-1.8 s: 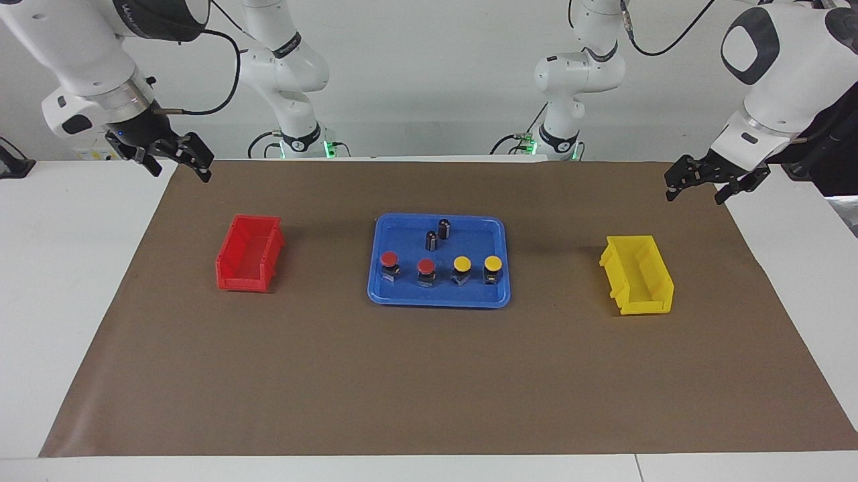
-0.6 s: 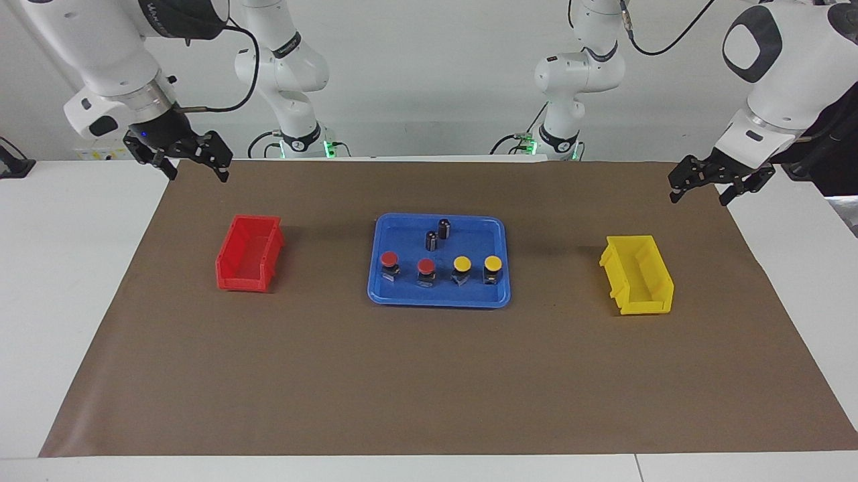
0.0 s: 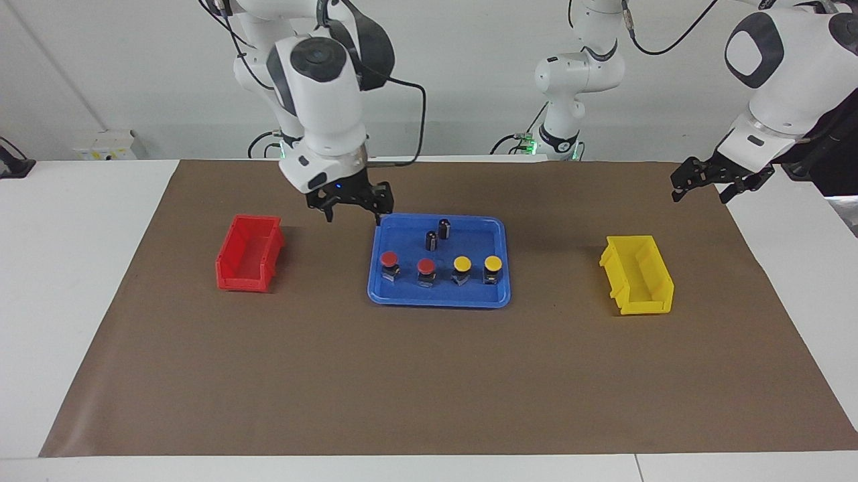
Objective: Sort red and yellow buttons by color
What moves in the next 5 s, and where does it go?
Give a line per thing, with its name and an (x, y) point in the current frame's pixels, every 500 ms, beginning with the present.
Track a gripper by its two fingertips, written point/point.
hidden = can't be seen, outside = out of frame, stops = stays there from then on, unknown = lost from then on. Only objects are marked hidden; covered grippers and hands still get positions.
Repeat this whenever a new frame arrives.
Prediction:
red button: (389, 265) (389, 265) (389, 265) (389, 265) (384, 265) (371, 264) (275, 245) (237, 227) (245, 236) (252, 239) (255, 240)
yellow button: (492, 269) (492, 269) (492, 269) (492, 269) (492, 269) (492, 269) (492, 269) (492, 269) (506, 261) (564, 242) (637, 252)
robot's left gripper: (679, 197)/(723, 198) (670, 193)/(714, 195) (665, 196)/(707, 197) (666, 200)/(708, 198) (664, 200)/(706, 199) (601, 214)/(643, 211) (481, 251)/(517, 247) (481, 265)/(509, 262) (488, 261)/(504, 259) (562, 239)/(579, 235) (644, 246)/(660, 240)
robot's right gripper: (332, 220)/(377, 223) (366, 248)/(404, 250) (370, 251)/(404, 253) (373, 259)/(402, 259) (380, 264)/(398, 264) (364, 262)/(382, 263) (254, 237)/(273, 238) (226, 224)/(243, 223) (236, 232)/(253, 231) (244, 236)/(260, 235) (245, 237)/(263, 235)

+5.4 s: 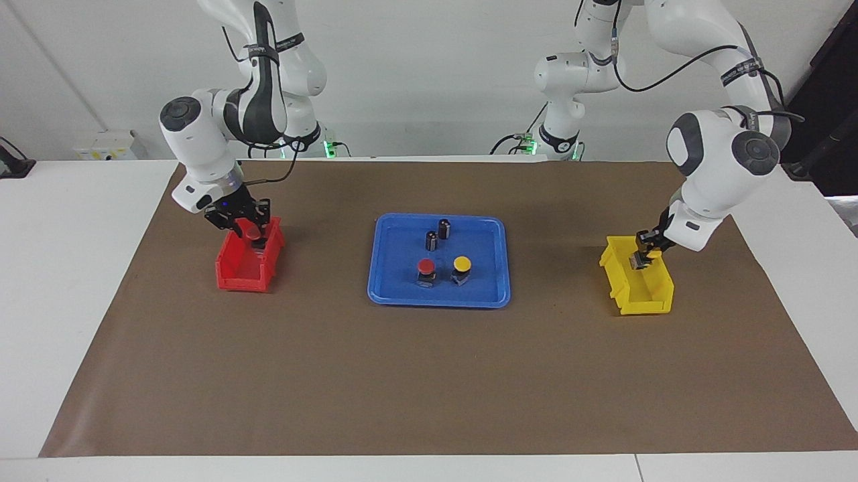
red button: (426, 272) (426, 272) (426, 272) (426, 272) (427, 272) (423, 274) (365, 269) (269, 258) (243, 256) (238, 253) (242, 259)
robot's left gripper: (641, 254)/(656, 251) (628, 256)/(643, 253) (624, 258)/(646, 254) (639, 251)/(664, 245) (649, 214)/(692, 213) (653, 191)/(699, 193) (589, 220)/(631, 219) (484, 247)/(522, 244) (444, 251)/(481, 249) (446, 266)/(476, 264) (455, 264)/(471, 262)
robot's right gripper: (240, 235)/(262, 232) (261, 232)/(293, 229) (350, 246)/(393, 248) (409, 265)/(447, 270) (414, 270)/(445, 272) (418, 270)/(434, 272) (372, 270)/(389, 273) (229, 246)/(248, 247) (234, 250)/(251, 248) stops

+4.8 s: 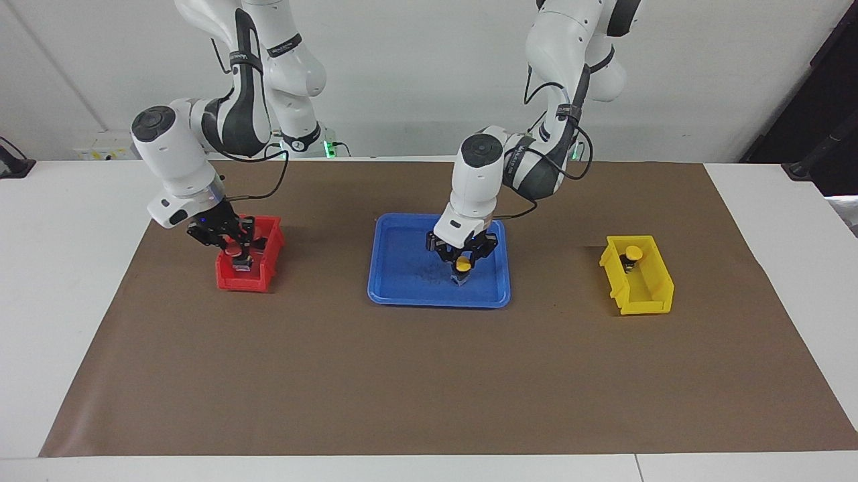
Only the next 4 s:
yellow button: (461, 270) (499, 261) (630, 252) (673, 262) (660, 275) (650, 287) (645, 288) stops
robot's left gripper: (453, 268)/(469, 266) (489, 258)/(505, 254) (634, 242)/(652, 239) (672, 255)/(690, 253) (655, 270)/(672, 268) (648, 282)/(664, 281) (642, 286)/(663, 284) (648, 271)/(688, 270) (655, 232)/(701, 233)
robot's right gripper: (229, 253)/(246, 252) (237, 256)/(254, 255) (235, 257)/(256, 255) (205, 247)/(246, 242) (165, 206)/(212, 205) (142, 182)/(191, 183) (142, 175)/(191, 177) (145, 176)/(194, 178) (157, 181)/(206, 181)

